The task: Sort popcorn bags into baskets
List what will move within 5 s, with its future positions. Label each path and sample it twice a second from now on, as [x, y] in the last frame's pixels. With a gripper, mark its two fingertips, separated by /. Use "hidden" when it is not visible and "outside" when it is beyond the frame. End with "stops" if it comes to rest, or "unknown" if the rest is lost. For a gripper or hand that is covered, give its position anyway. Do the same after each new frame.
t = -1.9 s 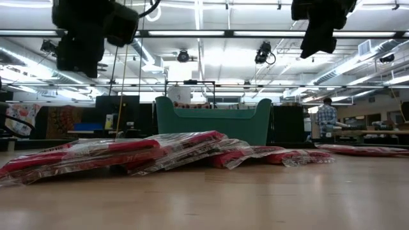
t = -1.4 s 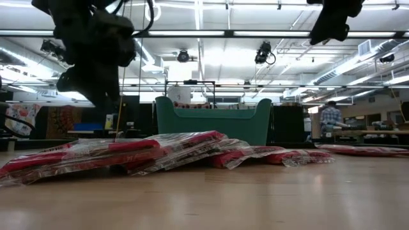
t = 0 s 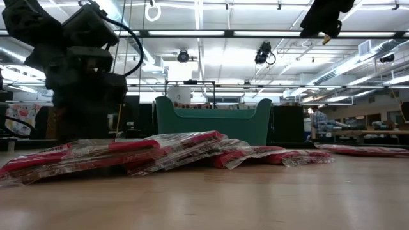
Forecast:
red wrapped popcorn bag: [80, 160] [72, 162] [97, 146] [153, 118] [185, 108] [217, 98] hidden hidden hidden hidden hidden
robot's left gripper: [100, 151]/[106, 136] [94, 163]/[99, 151] [90, 151]/[90, 150] [172, 40]/[173, 40] [199, 45]/[199, 45] [204, 80]/[204, 80] [200, 84]/[207, 77] [212, 49]/[216, 35] [126, 103]/[133, 93] [118, 133]/[126, 124] [131, 145]/[140, 137]
robot's right gripper: [301, 28]/[300, 37] [301, 29]/[301, 37] [301, 29]/[300, 37] [301, 29]/[300, 37] [298, 27]/[297, 35] [294, 24]/[294, 33] [293, 24]/[294, 33] [294, 24]/[294, 32] [290, 21]/[290, 30] stops

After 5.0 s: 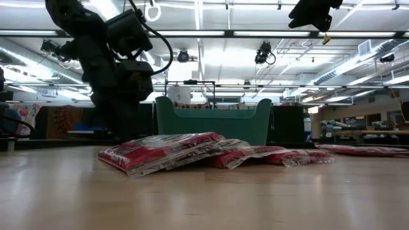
red wrapped popcorn bag: [161, 151] [159, 152] [151, 157] [149, 158] [181, 149] [205, 151] [179, 158] [160, 162] [159, 162] [159, 163] [164, 161]
robot's left gripper: [131, 145]/[140, 137] [120, 155]/[128, 144] [127, 150]/[130, 141] [122, 145]/[122, 145] [181, 76]/[181, 76] [209, 45]/[209, 44] [194, 36]/[195, 29] [145, 60]/[140, 43] [139, 91]/[123, 84] [129, 161]/[111, 166] [115, 174]/[114, 174]
robot's right gripper: [289, 19]/[289, 28] [289, 19]/[289, 28] [288, 20]/[289, 29] [288, 20]/[289, 29] [289, 19]/[289, 28] [270, 41]/[269, 52] [266, 62]/[264, 73] [245, 57]/[248, 71] [253, 25]/[259, 45] outside outside

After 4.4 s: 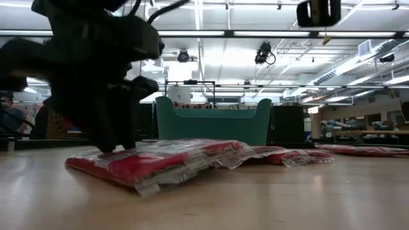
red wrapped popcorn bag: [158, 163] [162, 165] [174, 112] [203, 76] [218, 79] [208, 95] hidden hidden hidden hidden hidden
robot's left gripper: [130, 152]/[112, 157] [116, 174]/[113, 174] [136, 111]/[136, 111] [193, 66]/[193, 66] [200, 80]/[200, 80] [197, 105]/[197, 105] [201, 101]/[206, 96] [213, 48]/[214, 36] [165, 74]/[166, 62] [158, 84]/[159, 75] [127, 130]/[127, 127]
robot's right gripper: outside outside outside outside outside outside outside outside [261, 14]/[267, 30] [292, 84]/[298, 92] [296, 92]/[300, 101]

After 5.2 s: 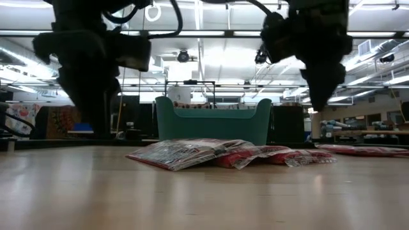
red wrapped popcorn bag: [187, 153] [187, 153] [187, 153] [187, 153] [187, 153] [187, 153] [185, 153] [180, 155] [173, 157] [168, 158] [167, 158]
red wrapped popcorn bag: [236, 156] [236, 156] [236, 156] [236, 156] [236, 156] [236, 156] [236, 156] [239, 156] [248, 154] stops
red wrapped popcorn bag: [293, 157] [293, 157] [293, 157] [293, 157] [293, 157] [293, 157] [293, 157] [294, 157] [306, 157] stops
robot's left gripper: [107, 137]/[104, 136] [107, 136]/[105, 135] [134, 136]/[137, 131] [163, 127]/[167, 122] [159, 132]/[166, 121] [157, 124]/[163, 112] [202, 122]/[196, 119] [188, 153]/[175, 156] [183, 161]/[183, 161] [191, 112]/[191, 112] [166, 119]/[165, 117]
robot's right gripper: [317, 104]/[320, 112] [344, 108]/[343, 116] [341, 108]/[339, 114] [331, 65]/[331, 76] [319, 53]/[320, 65] [303, 42]/[305, 55] [300, 35]/[303, 50] [316, 24]/[318, 41] [327, 24]/[327, 41] [327, 17]/[328, 32] [324, 20]/[325, 34]

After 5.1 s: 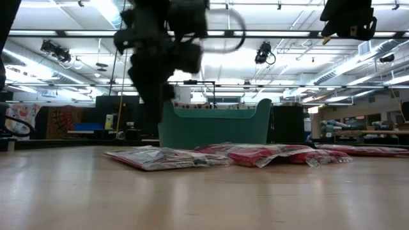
red wrapped popcorn bag: [167, 158] [167, 158] [167, 158] [168, 159] [173, 158] [180, 158] [195, 163] [203, 165] [203, 165] [205, 165] [209, 165]
robot's left gripper: [156, 123]/[154, 121] [142, 139]/[146, 134] [128, 152]/[137, 146] [124, 160]/[129, 158] [129, 151]/[129, 151] [138, 139]/[138, 139] [150, 130]/[150, 130] [161, 121]/[161, 121] [152, 125]/[149, 111] [159, 142]/[139, 154] [160, 159]/[134, 174]
robot's right gripper: [323, 22]/[324, 36] [323, 21]/[325, 35] [319, 17]/[321, 32] [318, 16]/[320, 31] [303, 8]/[305, 24] [246, 41]/[250, 56] [214, 83]/[220, 101] [208, 116]/[219, 135] [232, 133]/[242, 148] [245, 142]/[253, 152] [244, 139]/[250, 152]

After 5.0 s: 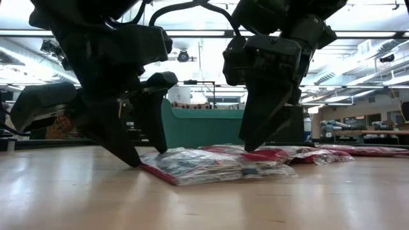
red wrapped popcorn bag: [209, 165] [225, 165] [235, 163] [235, 160] [238, 164] [238, 164] [236, 164] [231, 161] [226, 109] [215, 58] [203, 52]
red wrapped popcorn bag: [257, 154] [260, 154] [263, 154] stops
robot's left gripper: [160, 159]/[134, 174] [167, 158]/[143, 177] [173, 161]/[167, 167] [174, 154]/[174, 154] [178, 149]/[178, 150] [174, 136]/[174, 136] [171, 140]/[171, 140] [168, 109]/[168, 108] [176, 80]/[177, 75] outside outside
robot's right gripper: [244, 139]/[250, 152] [243, 135]/[248, 149] [232, 124]/[237, 142] [260, 95]/[264, 119] [262, 74]/[261, 100] [311, 109]/[287, 116] [298, 171]/[268, 158] [283, 179]/[274, 173] [275, 101]/[274, 101] [245, 24]/[244, 24] [223, 16]/[223, 16]

